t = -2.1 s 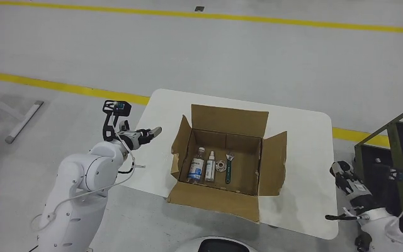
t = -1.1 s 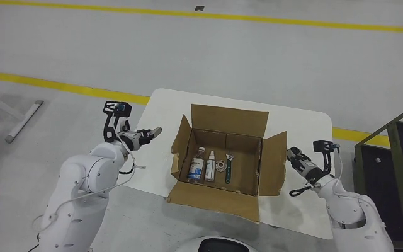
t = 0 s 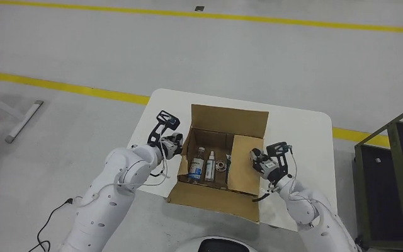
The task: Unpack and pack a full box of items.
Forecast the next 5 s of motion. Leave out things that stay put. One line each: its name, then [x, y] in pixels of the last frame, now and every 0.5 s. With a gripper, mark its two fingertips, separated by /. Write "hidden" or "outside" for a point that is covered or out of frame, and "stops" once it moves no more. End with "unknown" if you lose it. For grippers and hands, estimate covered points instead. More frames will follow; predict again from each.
brown cardboard box: [221, 161] [221, 161] [221, 161] [221, 162] [220, 168] [219, 170] [219, 170] [219, 170] [219, 170] [219, 169] [221, 164]
robot's left gripper: [182, 139]/[183, 139] [195, 149]/[195, 149] [197, 154]/[197, 154] [196, 159]/[196, 159] [193, 158]/[196, 161] [160, 138]/[187, 156] [127, 142]/[157, 161] [126, 159]/[153, 180] [147, 163]/[164, 192] [162, 168]/[175, 201] [163, 146]/[185, 171]
robot's right gripper: [249, 152]/[249, 152] [290, 125]/[290, 125] [280, 113]/[281, 113] [263, 112]/[264, 112] [257, 120]/[257, 120] [254, 131]/[254, 131] [247, 140]/[247, 140] [246, 139]/[246, 139] [244, 140]/[244, 140] [244, 140]/[244, 140] [241, 142]/[241, 142]

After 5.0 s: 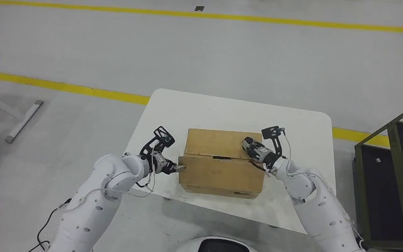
robot's left gripper: [162, 145]/[185, 169] [162, 141]/[188, 160] [145, 136]/[174, 149] [138, 140]/[168, 154] [143, 144]/[171, 158] [154, 147]/[180, 160] [153, 134]/[181, 144] [157, 130]/[184, 139] [168, 129]/[194, 138] [183, 128]/[209, 141] [194, 132]/[219, 150]
robot's right gripper: [241, 142]/[241, 142] [236, 144]/[236, 144] [230, 147]/[230, 147] [233, 145]/[233, 145] [234, 145]/[234, 145] [235, 144]/[235, 144] [234, 143]/[235, 143] [234, 143]/[234, 142] [233, 142]/[233, 142] [235, 140]/[236, 140] [245, 138]/[246, 138]

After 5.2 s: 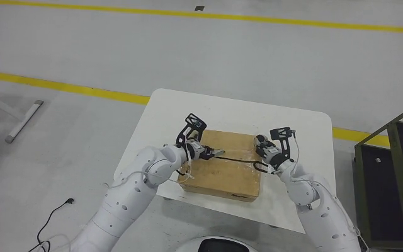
robot's left gripper: [199, 133]/[224, 153] [204, 134]/[230, 155] [184, 123]/[212, 138] [153, 134]/[182, 144] [153, 138]/[182, 147] [156, 138]/[185, 148] [160, 139]/[188, 148] [160, 138]/[188, 147] [160, 138]/[188, 147] [161, 139]/[189, 148] [165, 140]/[193, 149]
robot's right gripper: [253, 139]/[253, 139] [270, 142]/[277, 141] [248, 161]/[261, 151] [224, 183]/[242, 159] [220, 172]/[234, 157] [235, 160]/[235, 160] [235, 156]/[235, 156] [236, 156]/[237, 156] [241, 157]/[241, 157] stops

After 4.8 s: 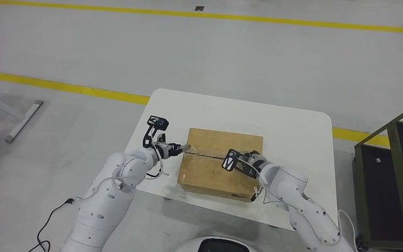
robot's left gripper: [163, 138]/[191, 147] [166, 141]/[194, 151] [166, 142]/[194, 152] [167, 143]/[195, 154] [168, 144]/[196, 156] [168, 144]/[196, 156] [168, 145]/[196, 157] [167, 145]/[195, 157] [167, 143]/[195, 155] [160, 138]/[189, 147] [150, 135]/[180, 141]
robot's right gripper: [242, 156]/[242, 155] [240, 156]/[240, 156] [242, 159]/[245, 153] [253, 164]/[274, 135] [269, 153]/[286, 136] [233, 152]/[233, 151] [225, 158]/[226, 158] [237, 156]/[238, 156] [254, 152]/[254, 151] [230, 157]/[230, 157] [241, 153]/[241, 153]

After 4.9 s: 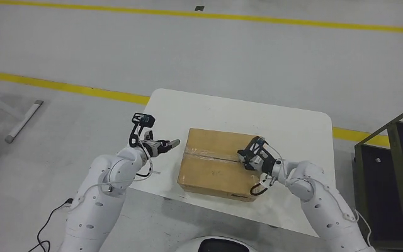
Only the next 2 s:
robot's left gripper: [150, 136]/[180, 142] [147, 127]/[177, 131] [147, 126]/[178, 131] [139, 123]/[176, 134] [133, 132]/[174, 140]
robot's right gripper: [236, 155]/[236, 155] [296, 144]/[296, 144] [302, 149]/[302, 149] [330, 140]/[331, 140] [339, 149]/[342, 149]

